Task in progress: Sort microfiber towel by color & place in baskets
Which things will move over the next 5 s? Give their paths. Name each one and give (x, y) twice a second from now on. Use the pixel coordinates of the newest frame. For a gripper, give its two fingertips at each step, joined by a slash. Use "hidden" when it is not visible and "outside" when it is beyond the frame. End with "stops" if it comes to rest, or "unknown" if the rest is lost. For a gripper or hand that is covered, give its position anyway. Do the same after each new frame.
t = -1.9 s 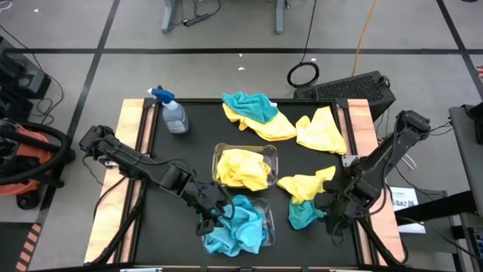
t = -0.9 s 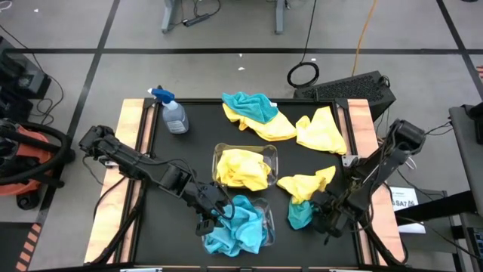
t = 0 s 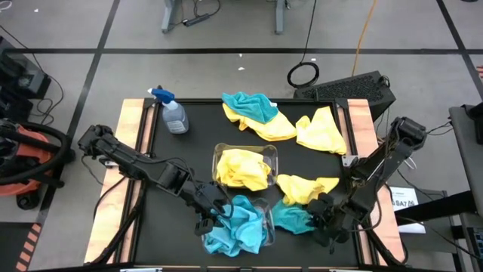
teal microfiber towel: (292, 217) (296, 228) (288, 218) (281, 212) (274, 205) (268, 202) (258, 202) (257, 201) (247, 222) (238, 236) (233, 236)
robot's left gripper: (224, 214)/(223, 227) (231, 202)/(228, 216) (237, 188)/(234, 204) (248, 169)/(247, 186) (263, 175)/(258, 193) (268, 184)/(261, 201) (270, 182)/(263, 197) (265, 193)/(265, 194) (256, 217)/(255, 218) (236, 240)/(235, 241) (232, 238)/(232, 239)
robot's right gripper: (307, 223)/(307, 223) (306, 226)/(306, 226) (298, 217)/(298, 217) (291, 206)/(291, 206) (288, 204)/(288, 204) (284, 195)/(284, 195) (270, 196)/(270, 196) (270, 195)/(270, 193) (278, 210)/(275, 201) (293, 223)/(289, 211) (294, 222)/(290, 210)

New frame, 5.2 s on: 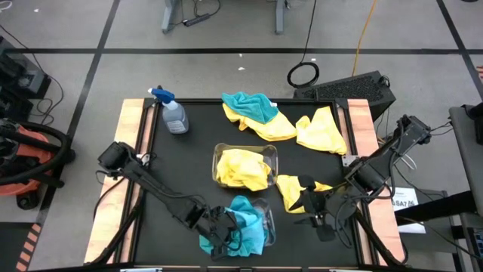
teal microfiber towel: (232, 236) (231, 236) (229, 237) (225, 241) stops
yellow microfiber towel: (304, 193) (304, 193) (303, 193) (300, 193) (296, 194) (292, 200) (285, 206) (272, 195) (260, 187) (248, 180) (260, 173)
robot's left gripper: (232, 240)/(232, 241) (232, 229)/(232, 236) (232, 232)/(232, 244) (230, 229)/(228, 242) (227, 220)/(224, 232) (221, 214)/(218, 226) (220, 210)/(216, 223) (221, 207)/(217, 221) (224, 201)/(221, 215) stops
robot's right gripper: (294, 223)/(291, 211) (307, 213)/(305, 202) (308, 203)/(309, 188) (303, 204)/(305, 189) (303, 202)/(303, 200) (301, 206)/(301, 205) (295, 210)/(295, 210) (284, 196)/(284, 196) (271, 179)/(271, 179) (255, 180)/(255, 180) (245, 171)/(245, 171)

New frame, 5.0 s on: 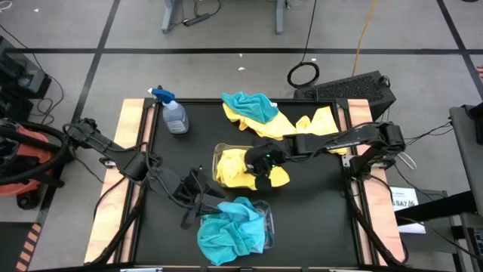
yellow microfiber towel: (321, 134) (321, 134) (321, 134) (321, 134) (321, 134) (321, 134) (321, 134) (320, 134) (318, 135) (313, 135) (302, 128)
robot's right gripper: (245, 171)/(245, 171) (249, 174)/(250, 173) (249, 172)/(250, 167) (261, 156)/(264, 145) (289, 140)/(294, 130) (299, 138)/(307, 132) (310, 136)/(319, 132) (310, 141)/(319, 139) (312, 143)/(315, 142) (309, 143)/(309, 143) (302, 128)/(302, 128)

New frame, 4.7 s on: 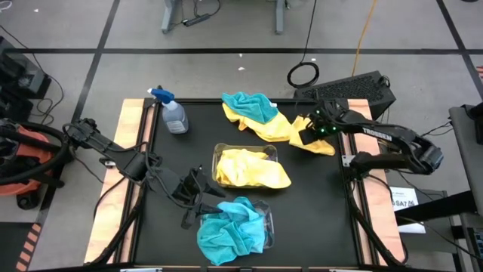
yellow microfiber towel: (309, 135) (297, 123) (284, 122) (254, 152) (240, 166) (239, 172) stops
robot's left gripper: (226, 197)/(224, 212) (227, 196)/(224, 211) (228, 193)/(226, 207) (229, 190)/(227, 205) stops
robot's right gripper: (306, 138)/(306, 138) (298, 123)/(298, 123) (289, 126)/(289, 126) (267, 158)/(267, 158) (247, 171)/(247, 171) (242, 179)/(242, 179) (243, 180)/(243, 177) (247, 175)/(248, 166) (257, 150)/(260, 140) (260, 126)/(265, 120) (255, 115)/(261, 111)

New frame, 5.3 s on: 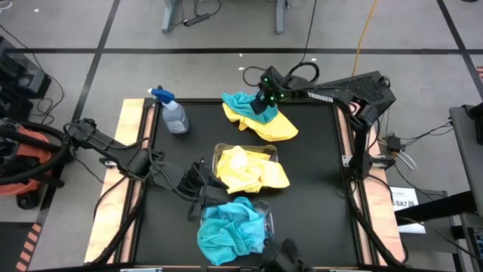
teal microfiber towel: (251, 107) (251, 107) (252, 106) (253, 105) (257, 119) (260, 131) (264, 137) (259, 146) (243, 192) (243, 215) (236, 221)
robot's left gripper: (230, 189)/(228, 203) (230, 188)/(228, 202) (230, 187)/(228, 202) (226, 167)/(229, 181) (238, 141)/(247, 158) (253, 124)/(266, 139) (268, 139)/(268, 140) (257, 142)/(257, 142) (246, 189)/(246, 189) (242, 227)/(242, 228) (235, 241)/(235, 242)
robot's right gripper: (255, 107)/(262, 104) (253, 111)/(258, 109) (255, 113)/(255, 113) (256, 100)/(256, 100) (265, 101)/(265, 101) (267, 107)/(267, 107) (268, 117)/(268, 116) (287, 155)/(287, 155) (275, 187)/(275, 187) (273, 205)/(273, 205) (272, 220)/(271, 218)

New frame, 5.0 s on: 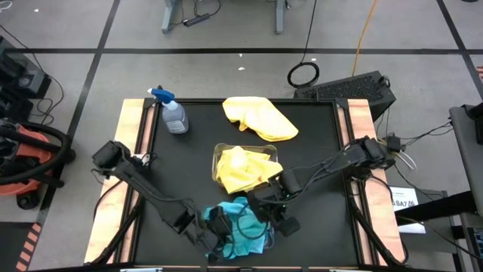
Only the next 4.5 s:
robot's left gripper: (235, 241)/(235, 242) (231, 243)/(231, 244) (230, 247)/(231, 250) (227, 246)/(228, 258) (224, 244)/(223, 257) (219, 241)/(219, 254) (216, 234)/(218, 244) (219, 236)/(219, 241) (224, 237)/(224, 239) (228, 235)/(228, 237)
robot's right gripper: (272, 220)/(271, 218) (275, 222)/(269, 212) (270, 202)/(265, 192) (252, 187)/(248, 176) (243, 178)/(240, 168) (241, 176)/(240, 167) (242, 176)/(241, 170) (242, 175)/(241, 170) (242, 171)/(242, 167) (243, 169)/(243, 168)

